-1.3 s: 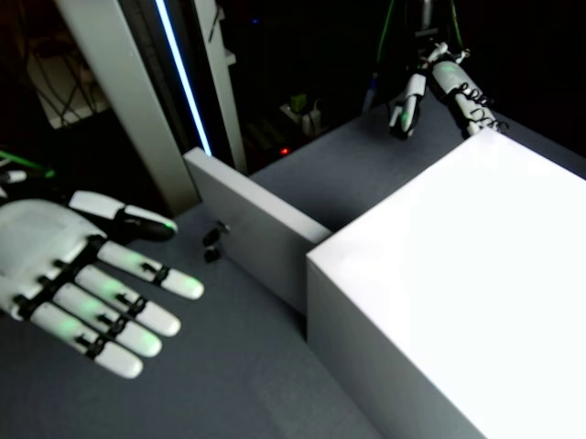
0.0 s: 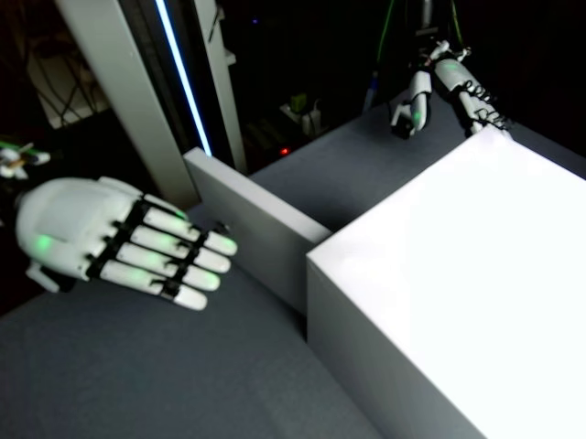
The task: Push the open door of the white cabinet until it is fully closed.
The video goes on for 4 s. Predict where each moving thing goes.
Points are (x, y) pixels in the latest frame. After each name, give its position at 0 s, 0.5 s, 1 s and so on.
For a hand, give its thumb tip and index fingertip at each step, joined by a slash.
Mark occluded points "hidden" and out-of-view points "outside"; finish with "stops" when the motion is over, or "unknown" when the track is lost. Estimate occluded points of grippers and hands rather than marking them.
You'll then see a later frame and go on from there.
white cabinet door: (259, 235) (273, 226) (296, 218) (324, 212) (353, 208) hidden hidden hidden hidden
left robot hand: (190, 225)/(235, 248) (209, 214)/(256, 228) (234, 203)/(281, 210) (264, 194)/(309, 193) (294, 187)/(336, 181) (324, 189)/(367, 181) (334, 195)/(380, 198) (313, 171)/(365, 159) (250, 179)/(302, 192)
right robot hand: (402, 135)/(488, 143) (403, 135)/(490, 142) (404, 134)/(492, 138) (405, 132)/(494, 132) (406, 130)/(495, 127) (405, 130)/(494, 127) (405, 130)/(494, 127) (405, 128)/(496, 124) (407, 127)/(505, 116)

